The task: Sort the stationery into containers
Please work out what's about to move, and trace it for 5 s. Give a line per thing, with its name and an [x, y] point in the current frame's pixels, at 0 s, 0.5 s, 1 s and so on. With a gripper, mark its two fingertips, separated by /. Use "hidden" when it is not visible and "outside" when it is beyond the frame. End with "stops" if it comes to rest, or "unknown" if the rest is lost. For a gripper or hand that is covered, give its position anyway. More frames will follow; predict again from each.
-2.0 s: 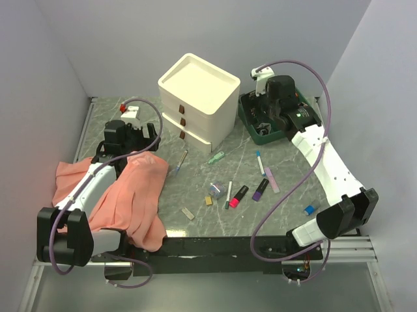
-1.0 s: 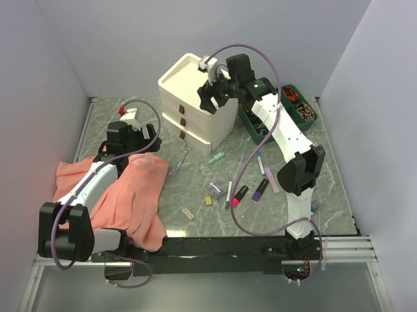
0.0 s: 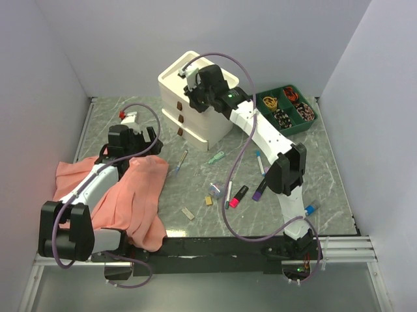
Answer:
robot's left gripper: [143, 145]/[162, 143] [152, 146]/[167, 142] [167, 142]/[169, 135] [180, 137]/[180, 133] [180, 135]/[181, 131] [175, 132]/[175, 128] [178, 130]/[178, 127] [178, 133]/[178, 128] [179, 133]/[178, 129] [179, 131]/[178, 128] [175, 130]/[175, 130]
robot's right gripper: [193, 103]/[193, 103] [186, 103]/[195, 97] [199, 89]/[212, 81] [206, 90]/[218, 84] [207, 94]/[219, 88] [207, 95]/[219, 88] [206, 97]/[218, 90] stops

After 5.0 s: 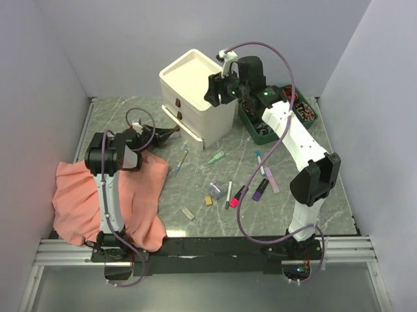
cream bottom drawer: [192, 126] [175, 130] [172, 132] stops
mint green correction tape: [216, 157] [216, 157] [216, 157] [216, 157] [216, 157] [216, 157] [216, 157] [216, 157] [216, 158] hidden [170, 130]
thin pen with blue cap: [182, 161] [175, 164] stops
robot's left gripper: [173, 129]/[173, 129] [155, 134]/[155, 134] [150, 138]/[150, 138] [144, 141]/[146, 133] [132, 135]/[142, 132] [130, 139]/[140, 136] [129, 140]/[140, 137] [129, 141]/[140, 137] [128, 141]/[140, 137] [120, 137]/[133, 132] [102, 132]/[119, 126]
robot's right gripper: [205, 97]/[216, 92] [203, 98]/[213, 92] [203, 105]/[213, 98] [220, 139]/[223, 124] [224, 155]/[220, 145] [224, 156]/[219, 147] [221, 160]/[216, 152] [220, 162]/[217, 156] [220, 162]/[219, 160] [204, 141]/[203, 136] [172, 129]/[173, 125]

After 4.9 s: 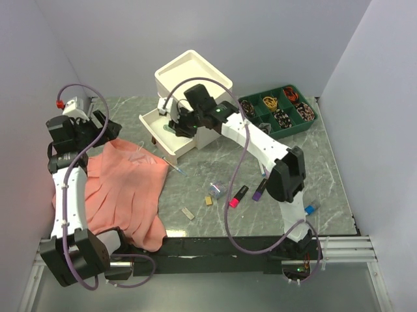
mint green correction tape: [171, 129] [169, 133] hidden [169, 143] [169, 143] [169, 143] [169, 143] [169, 143] hidden hidden hidden
robot's left gripper: [103, 132]/[120, 125] [104, 137]/[120, 130] [98, 134]/[117, 126] [96, 132]/[117, 126] [101, 139]/[120, 132] [102, 142]/[121, 135] [104, 144]/[123, 137] stops
robot's right gripper: [177, 133]/[178, 129] [173, 136]/[175, 133] [166, 143]/[173, 135] [206, 190]/[203, 177] [213, 211]/[208, 201] [211, 209]/[206, 200] [208, 207]/[204, 197] [189, 190]/[187, 185] [166, 151]/[167, 145] [165, 142]/[168, 132] [174, 162]/[180, 151]

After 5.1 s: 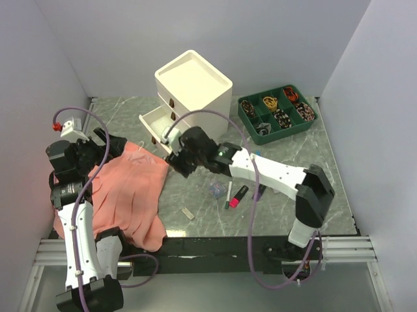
long beige eraser: [188, 213] hidden hidden hidden hidden hidden hidden [179, 139] [179, 139] [179, 139] [186, 135]
robot's left gripper: [106, 146]/[124, 138] [104, 148]/[123, 140] [103, 152]/[123, 144] [104, 154]/[124, 146] [103, 153]/[123, 144] [105, 153]/[124, 145] [109, 148]/[126, 139] [130, 147]/[130, 147] [136, 137]/[136, 137] [151, 136]/[151, 136] [161, 132]/[161, 132]
robot's right gripper: [175, 169]/[182, 158] [182, 213]/[189, 202] [181, 217]/[187, 208] [186, 208]/[186, 208] [175, 145]/[175, 145] [169, 130]/[170, 128] [164, 133]/[172, 125] [190, 60]/[190, 60] [180, 86]/[180, 86] [181, 81]/[181, 81] [182, 90]/[182, 90]

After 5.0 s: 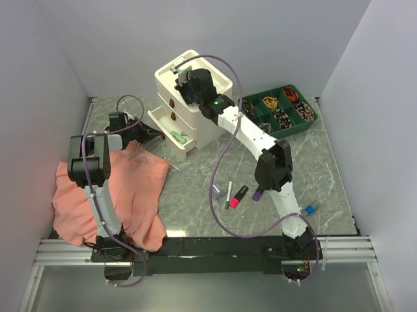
cream bottom drawer: [178, 130] [186, 126] [189, 125] stops
cream middle drawer: [190, 112] [190, 112] [190, 112] [190, 112] [190, 112] [190, 112] [190, 112] [190, 112] [187, 114] [174, 119] [169, 122]
robot's left gripper: [161, 132]/[161, 132] [170, 128]/[170, 128] [175, 126]/[175, 126] [156, 121]/[159, 112] [163, 124]/[163, 116] [169, 121]/[169, 114] [171, 120]/[171, 114] [172, 119]/[172, 116] [166, 119]/[166, 119] [150, 123]/[150, 123] [144, 129]/[144, 129]

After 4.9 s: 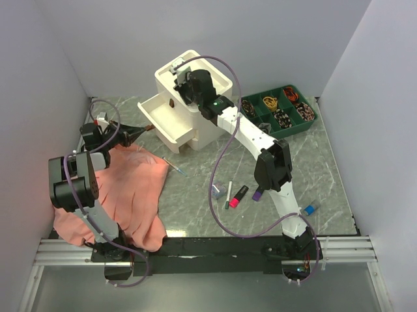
clear tub of paper clips: [217, 189] [217, 189] [217, 189] [217, 189] [217, 189] [217, 189] [216, 183] hidden hidden [171, 135] [171, 135]
robot's left gripper: [144, 128]/[144, 128] [137, 135]/[137, 127] [130, 136]/[132, 125] [123, 141]/[125, 130] [124, 146]/[125, 135] stops
robot's right gripper: [181, 89]/[181, 89] [183, 91]/[185, 89] [202, 144]/[209, 132] [200, 187]/[209, 172] [202, 189]/[213, 175] [208, 190]/[218, 181] [208, 185]/[217, 175] [182, 146]/[191, 134] [157, 124]/[167, 112] stops

